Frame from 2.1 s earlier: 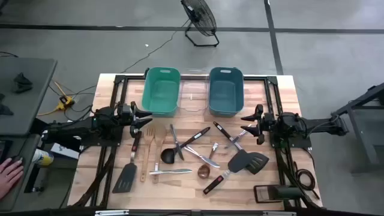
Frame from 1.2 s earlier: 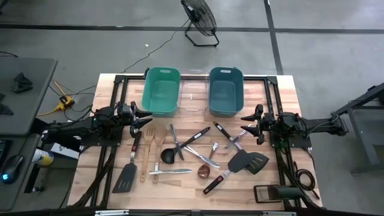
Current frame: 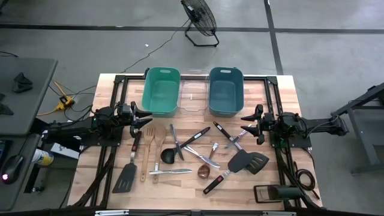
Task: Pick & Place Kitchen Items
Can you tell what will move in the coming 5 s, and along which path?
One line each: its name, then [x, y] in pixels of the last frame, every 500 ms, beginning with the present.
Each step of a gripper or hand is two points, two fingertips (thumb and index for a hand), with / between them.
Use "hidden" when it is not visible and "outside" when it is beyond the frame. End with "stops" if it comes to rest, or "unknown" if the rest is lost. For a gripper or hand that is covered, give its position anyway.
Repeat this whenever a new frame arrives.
robot's right gripper: [240, 127]/[240, 119] [240, 127]/[240, 119] [240, 127]/[240, 119] [240, 127]/[240, 119] [240, 127]/[240, 119] [241, 128]/[240, 121] [243, 123]/[242, 119] [246, 127]/[244, 120] [258, 128]/[257, 121] [253, 129]/[249, 123] [248, 135]/[244, 129]

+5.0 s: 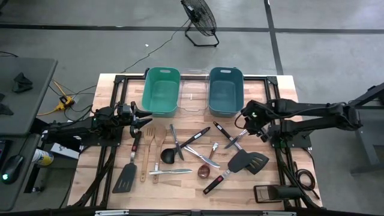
silver table knife: [238, 136] [238, 136] [238, 136] [238, 136] [239, 137] [239, 137] [236, 135] [235, 128] [232, 110] [228, 96] [228, 94]
robot's right gripper: [248, 135]/[244, 129] [245, 136]/[240, 131] [243, 138]/[238, 132] [242, 139]/[238, 134] [241, 138]/[239, 136] [240, 137]/[240, 136] [237, 134]/[237, 133] [232, 131]/[232, 130] [226, 113]/[226, 112] [227, 92]/[228, 91] [224, 92]/[225, 92]

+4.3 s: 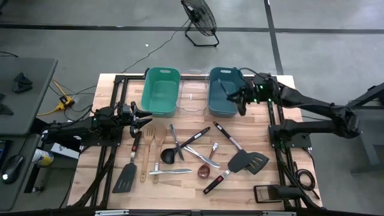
robot's right gripper: [227, 98]/[227, 97] [225, 90]/[226, 90] [225, 94]/[226, 94] [225, 94]/[226, 94] [224, 95]/[225, 94] [223, 94]/[224, 93] [221, 95]/[225, 93] [222, 89]/[226, 88] [221, 97]/[224, 93] [227, 115]/[228, 110] [237, 133]/[236, 127]

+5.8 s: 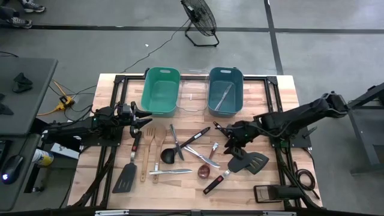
robot's right gripper: [224, 153]/[225, 148] [221, 154]/[220, 148] [217, 152]/[216, 144] [210, 149]/[211, 142] [204, 157]/[206, 146] [199, 158]/[202, 147] [196, 156]/[199, 145] [197, 157]/[201, 147] [199, 158]/[202, 152] [202, 157]/[203, 155] [204, 156]/[204, 154]

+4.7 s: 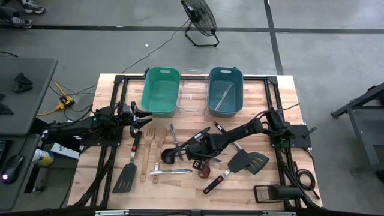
silver table knife: [203, 155] [206, 155] [209, 152] [214, 131] [222, 108] [225, 93] [224, 86] [224, 87] [223, 91] [222, 95] [220, 96]
hand on the left: outside outside outside outside outside outside [235, 214]/[236, 209] [231, 214]/[234, 207] [229, 214]/[232, 208] stops
hand on the right: outside outside outside outside outside outside [244, 212]/[247, 205] [244, 211]/[241, 202] [241, 210]/[241, 202] [237, 210]/[240, 202] [235, 209]/[240, 203]
robot's right gripper: [202, 156]/[203, 155] [205, 156]/[206, 154] [206, 152]/[206, 151] [216, 132]/[216, 131] [224, 110]/[223, 108] [224, 93]/[223, 92] [223, 87]/[223, 86] [225, 88]/[224, 87] [226, 96]/[225, 95] [223, 98]/[222, 97] [223, 98]/[221, 97]

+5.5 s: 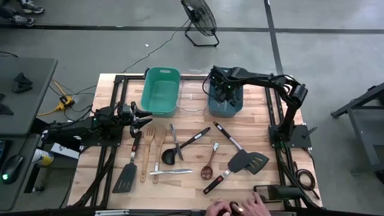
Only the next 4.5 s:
hand on the left: [227, 214]/[231, 210] [234, 214]/[239, 211] outside outside outside outside outside outside outside outside
robot's right gripper: [222, 99]/[220, 96] [219, 96]/[219, 92] [211, 100]/[211, 96] [221, 108]/[221, 103] [229, 124]/[228, 119] [232, 117]/[232, 113] stops

